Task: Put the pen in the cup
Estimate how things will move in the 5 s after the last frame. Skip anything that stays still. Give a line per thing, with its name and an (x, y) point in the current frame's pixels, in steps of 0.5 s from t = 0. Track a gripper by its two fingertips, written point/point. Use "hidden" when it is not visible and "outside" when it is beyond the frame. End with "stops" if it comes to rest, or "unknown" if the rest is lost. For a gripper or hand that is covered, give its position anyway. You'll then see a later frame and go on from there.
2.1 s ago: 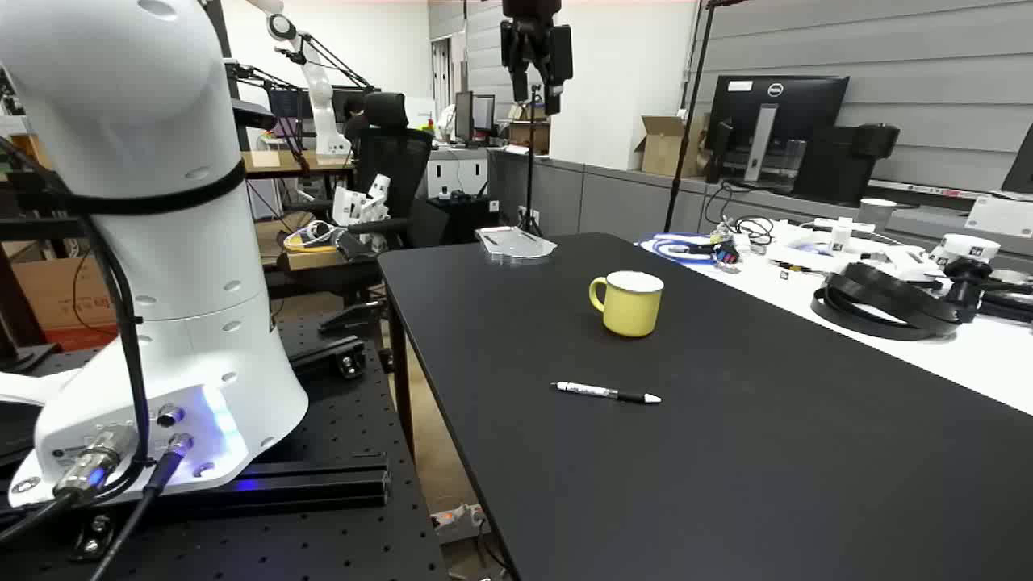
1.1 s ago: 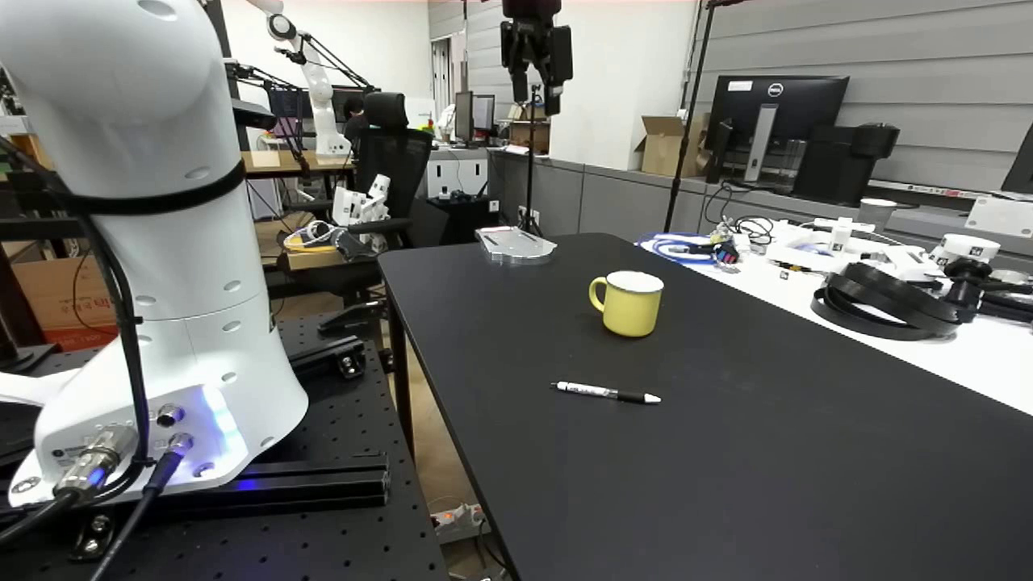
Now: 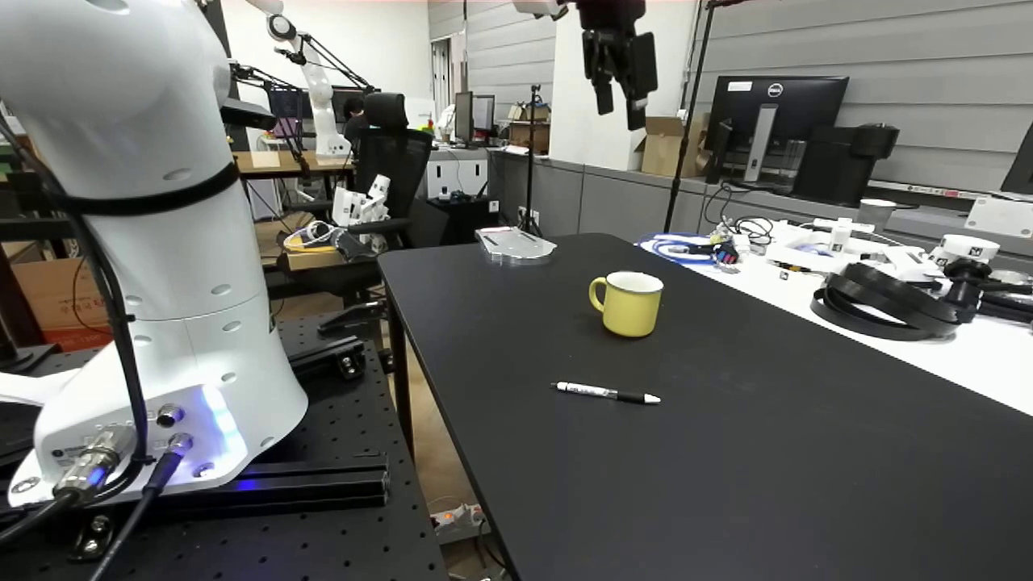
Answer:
gripper: (638, 126)/(609, 112) (704, 171)/(678, 152) (698, 242)/(680, 215) (676, 298)/(662, 267) (658, 309)/(647, 277) (658, 310)/(647, 278) (637, 357)/(630, 321) (623, 389)/(619, 351) (618, 395)/(618, 357) (616, 398)/(616, 370) (621, 392)/(622, 384)

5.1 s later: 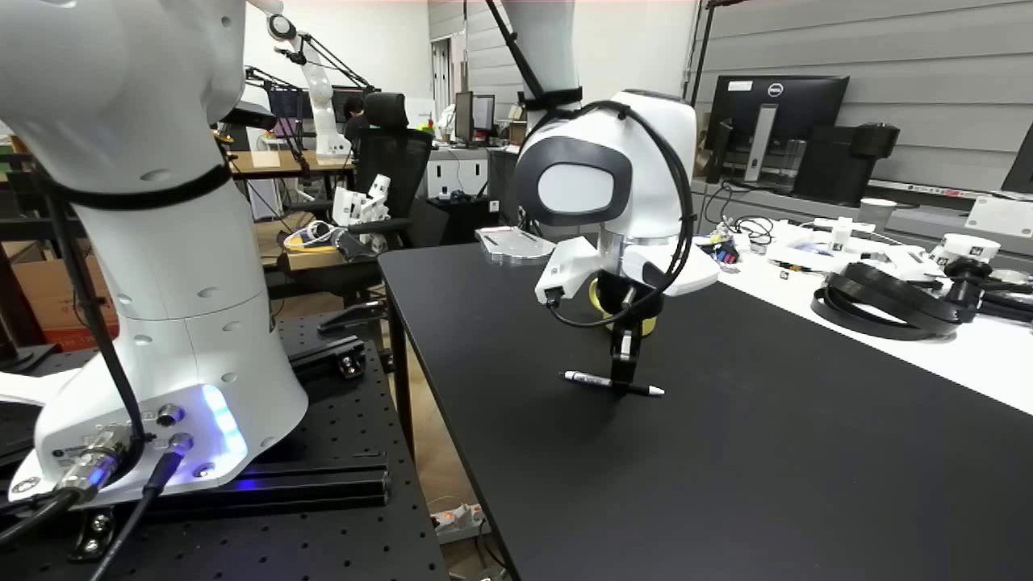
black and white pen: (613, 384) (627, 384) (629, 350) (633, 304) (645, 265) (650, 236) (643, 239) (637, 247) (630, 276) (628, 294) (629, 294)
gripper: (622, 390)/(622, 384) (635, 391)/(637, 385) (630, 362)/(633, 358) (637, 310)/(640, 308) (646, 277)/(650, 275) (652, 241)/(656, 239) (638, 237)/(643, 236) (635, 259)/(640, 258) (632, 270)/(641, 269) (637, 260)/(666, 253) (645, 244)/(682, 232)

